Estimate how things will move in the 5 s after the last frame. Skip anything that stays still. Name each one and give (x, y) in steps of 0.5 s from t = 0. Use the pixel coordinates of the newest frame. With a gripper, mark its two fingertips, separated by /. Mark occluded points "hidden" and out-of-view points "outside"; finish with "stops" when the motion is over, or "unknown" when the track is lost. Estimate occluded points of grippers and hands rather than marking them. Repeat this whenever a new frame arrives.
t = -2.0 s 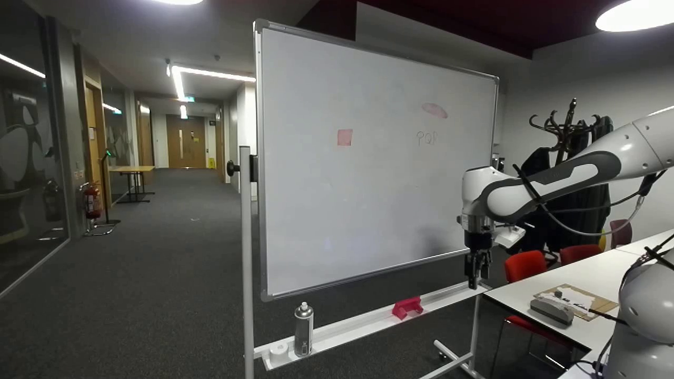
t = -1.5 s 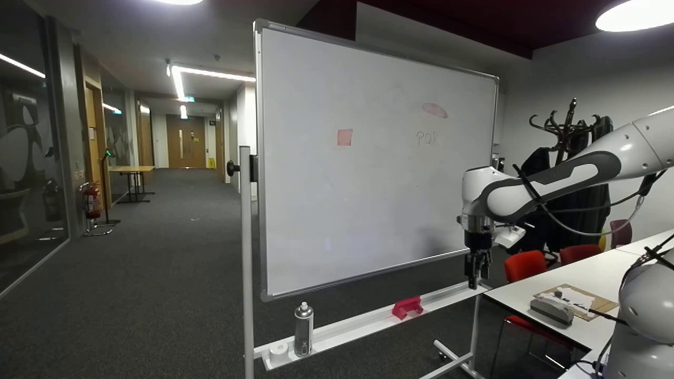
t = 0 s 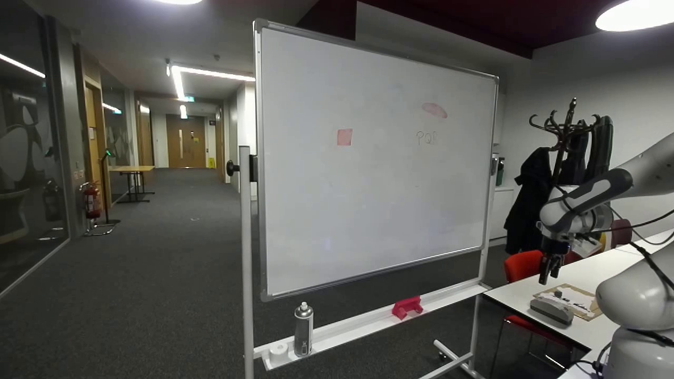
gripper: (554, 277)/(543, 284) (554, 279)/(546, 286) (554, 273)/(546, 281) (565, 270)/(555, 275) (569, 277)/(557, 281) (567, 281)/(555, 285) (565, 281)/(554, 286) (562, 292)/(551, 298) (566, 296)/(555, 304) (561, 299)/(551, 307) (558, 303)/(549, 310)

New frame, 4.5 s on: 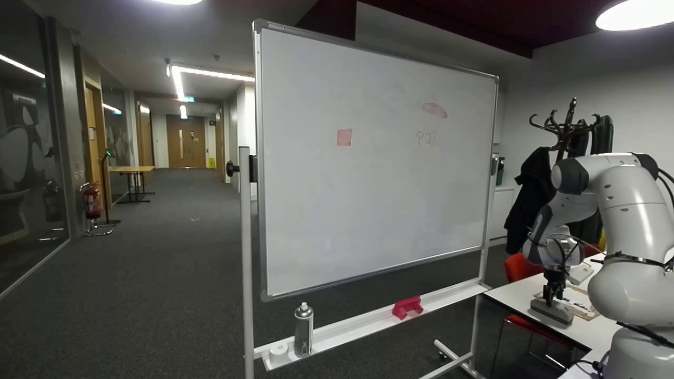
grey whiteboard eraser: (552, 310) (552, 310) (552, 309) (550, 304) (543, 287) (536, 276) (534, 274) (533, 274) (533, 274) (520, 254) (511, 233)
gripper: (560, 299)/(551, 307) (558, 303)/(549, 311) (558, 308)/(552, 313) (557, 302)/(550, 307) (549, 286)/(542, 290) (541, 273)/(534, 279) (540, 272)/(533, 278) (540, 272)/(533, 278) (539, 272)/(533, 278) (523, 258)/(517, 264) (516, 228)/(511, 234)

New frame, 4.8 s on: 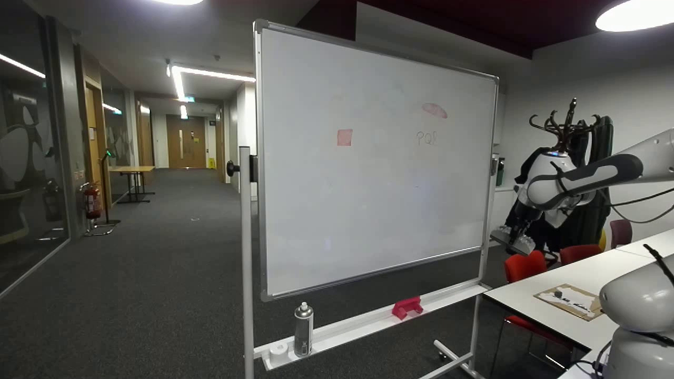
grey whiteboard eraser: (512, 240) (509, 224) (503, 218) (502, 220) (493, 215) (480, 205) (467, 195) (451, 182) (444, 177) (439, 171) (431, 157)
gripper: (517, 238)/(511, 244) (515, 222)/(509, 229) (508, 216)/(503, 222) (507, 220)/(501, 225) (506, 220)/(500, 225) (490, 204)/(483, 208) (473, 194)/(465, 198) (456, 179)/(449, 183) (450, 177)/(443, 181) (445, 170)/(437, 174) (436, 157)/(428, 160)

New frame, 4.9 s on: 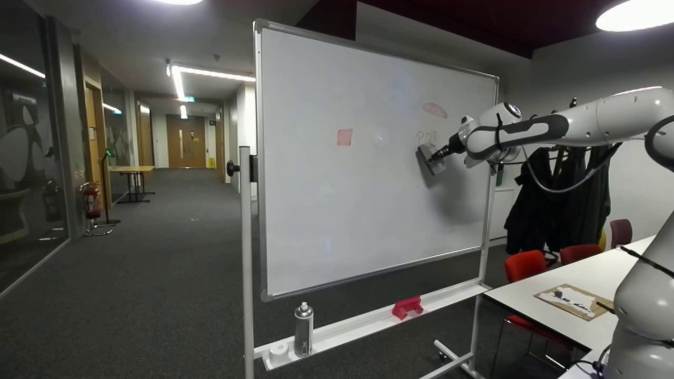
grey whiteboard eraser: (431, 159) (430, 147) (430, 145) (426, 145) (422, 143) (428, 138) (438, 136) (433, 137) (422, 142) (421, 144) (426, 142)
gripper: (437, 158)/(429, 162) (435, 146)/(427, 149) (435, 144)/(427, 148) (433, 145)/(425, 149) (426, 143)/(418, 147) (433, 137)/(425, 140) (446, 136)/(437, 138) (438, 137)/(430, 140) (426, 143)/(418, 148) (425, 144)/(418, 150) (430, 142)/(423, 147)

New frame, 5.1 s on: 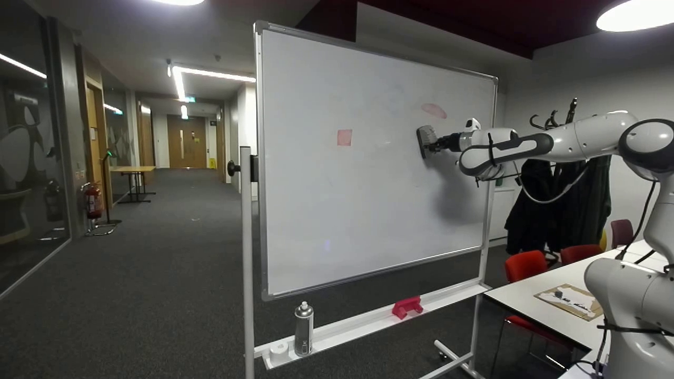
grey whiteboard eraser: (427, 141) (437, 138) (436, 137) (434, 135) (425, 138) (422, 141) (426, 127) (431, 108) (437, 108) (442, 110) (448, 108)
gripper: (432, 141)/(424, 146) (442, 138)/(435, 142) (448, 134)/(440, 137) (441, 135)/(433, 139) (431, 138)/(424, 143) (425, 142)/(419, 148) (426, 136)/(420, 142) (434, 109)/(426, 114) (442, 112)/(434, 116) (445, 112)/(436, 115) (454, 109)/(445, 111)

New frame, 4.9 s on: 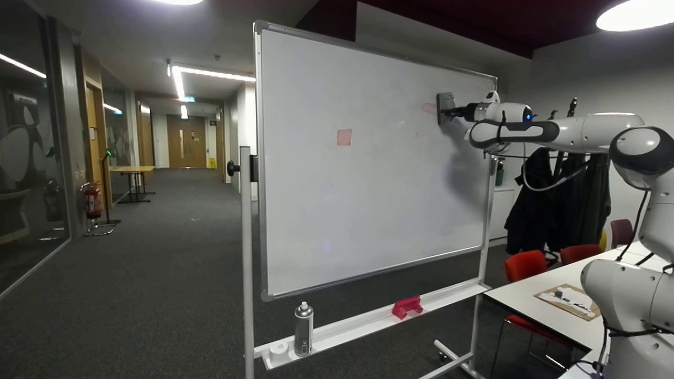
grey whiteboard eraser: (445, 108) (455, 108) (442, 108) (434, 112) (426, 115) (432, 118) (441, 119) (441, 115) (437, 112) (427, 112) (431, 111)
gripper: (450, 110)/(442, 112) (460, 110)/(452, 111) (446, 110)/(439, 111) (423, 114)/(417, 117) (422, 117)/(417, 120) (434, 119)/(427, 121) (450, 123)/(443, 124) (454, 116)/(445, 118) (439, 113)/(431, 116) stops

